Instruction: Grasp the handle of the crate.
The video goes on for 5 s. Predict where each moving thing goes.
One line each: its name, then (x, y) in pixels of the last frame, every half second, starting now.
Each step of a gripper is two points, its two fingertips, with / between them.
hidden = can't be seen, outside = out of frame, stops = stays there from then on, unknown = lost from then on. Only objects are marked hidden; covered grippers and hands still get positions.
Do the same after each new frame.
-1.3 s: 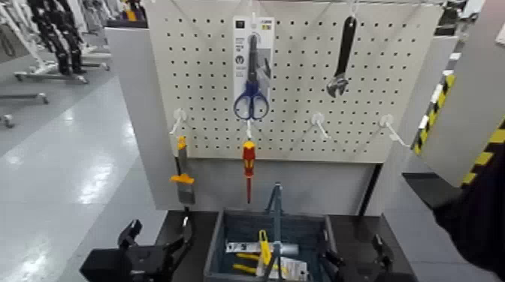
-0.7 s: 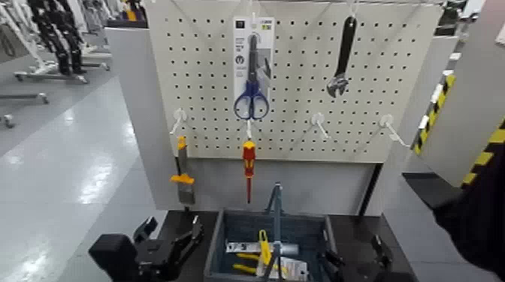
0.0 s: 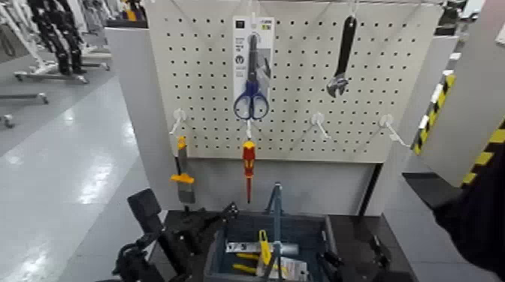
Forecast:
blue-grey crate with handle: (271, 246) (271, 246) (271, 246) (271, 246) (271, 246) (271, 246) (273, 248) (276, 250) (278, 253) (280, 257) (281, 259)
robot's left gripper: (208, 208)/(237, 202) (243, 210)/(263, 200) (269, 215)/(282, 200) (285, 214)/(294, 197) (293, 218)/(299, 198) (301, 211)/(303, 202) (303, 210)/(303, 210) (308, 217)/(308, 216) (310, 222)/(310, 222) stops

